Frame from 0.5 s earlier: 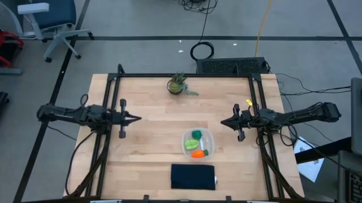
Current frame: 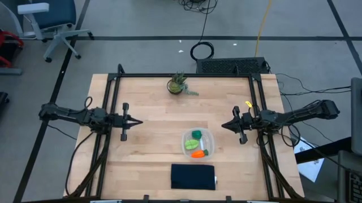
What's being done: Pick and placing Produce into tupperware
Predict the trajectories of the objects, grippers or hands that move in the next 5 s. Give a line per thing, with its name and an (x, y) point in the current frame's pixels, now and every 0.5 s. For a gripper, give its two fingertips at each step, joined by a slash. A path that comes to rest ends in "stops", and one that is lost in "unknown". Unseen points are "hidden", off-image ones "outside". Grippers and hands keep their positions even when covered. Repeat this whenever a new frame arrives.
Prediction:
robot's right gripper: (222, 126)/(222, 126) (222, 125)/(222, 125) (222, 121)/(222, 121) (226, 118)/(226, 118) stops

